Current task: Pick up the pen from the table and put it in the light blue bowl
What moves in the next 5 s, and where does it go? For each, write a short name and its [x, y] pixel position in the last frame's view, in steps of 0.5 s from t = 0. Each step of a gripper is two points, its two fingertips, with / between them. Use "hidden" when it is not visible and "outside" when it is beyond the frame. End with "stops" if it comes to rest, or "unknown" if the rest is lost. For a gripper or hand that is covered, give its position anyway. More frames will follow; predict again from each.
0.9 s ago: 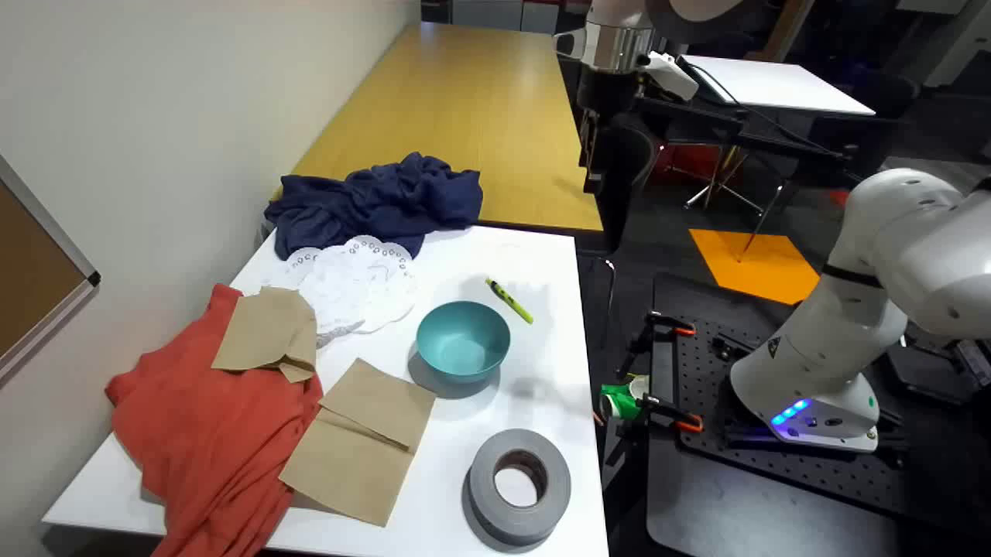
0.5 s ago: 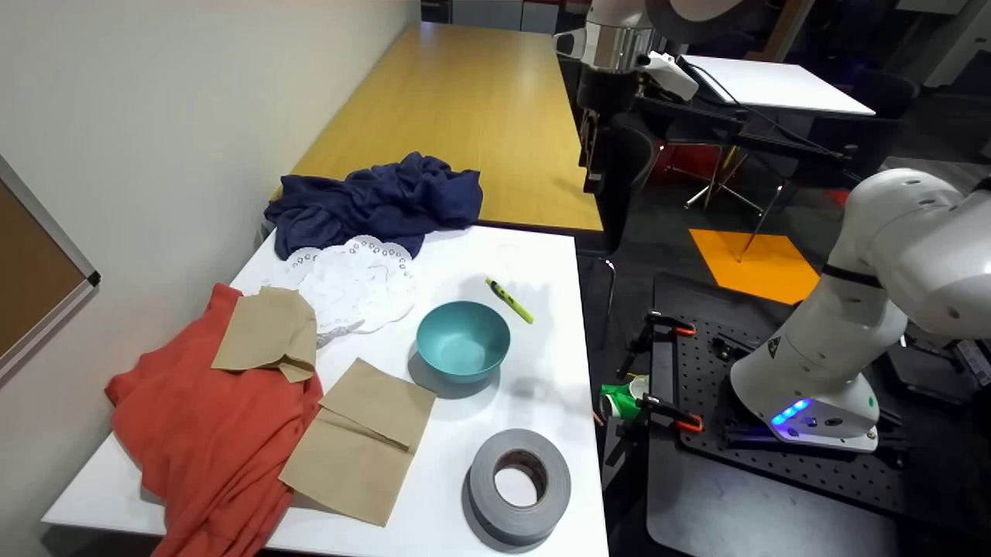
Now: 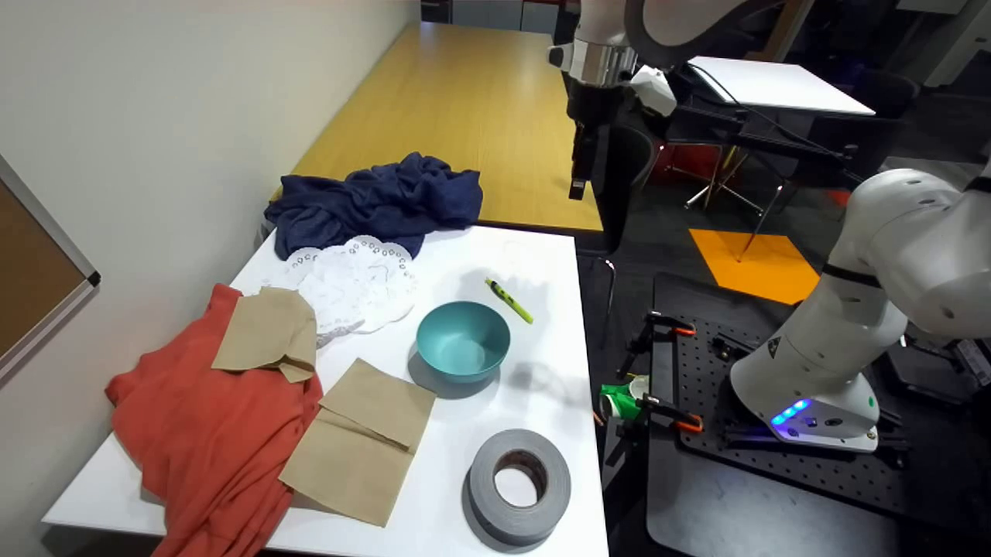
yellow-green pen: [509, 300] [509, 300] [509, 300] [509, 300] [509, 300] [509, 300] [509, 300] [505, 288] [499, 274] [477, 249] [450, 271]
gripper: [576, 173]/[575, 197] [550, 207]/[537, 229] [535, 238]/[514, 258] [530, 260]/[505, 279] [525, 270]/[500, 289] [523, 278]/[499, 297] [516, 287]/[503, 298] [510, 288]/[506, 291] [498, 270]/[494, 273] [475, 241]/[471, 245] [446, 260]/[443, 264]

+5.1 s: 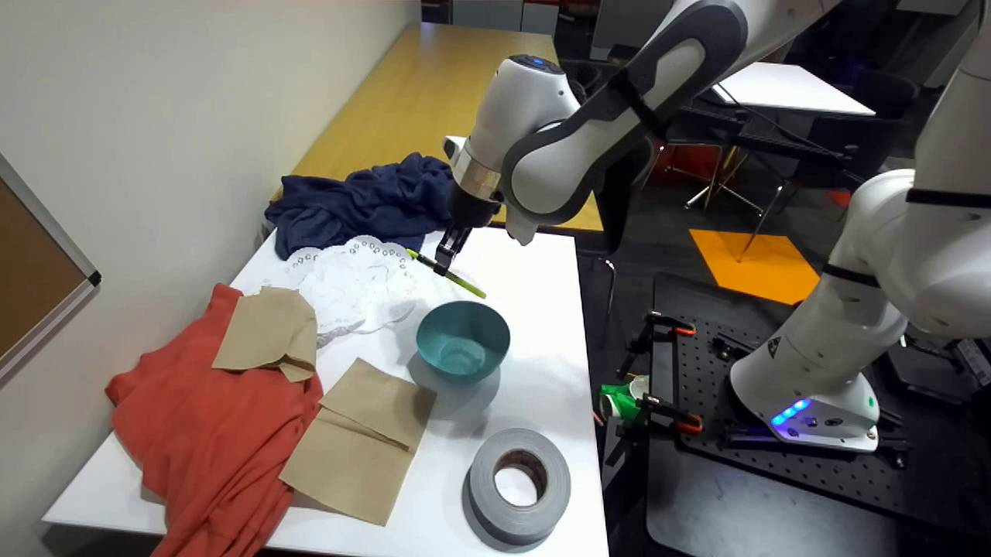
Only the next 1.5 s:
yellow-green pen: [446, 274] [450, 298] [455, 321] [458, 340]
gripper: [443, 265]/[440, 270] [439, 292]/[438, 297] [445, 283]/[443, 304] [447, 277]/[444, 307]

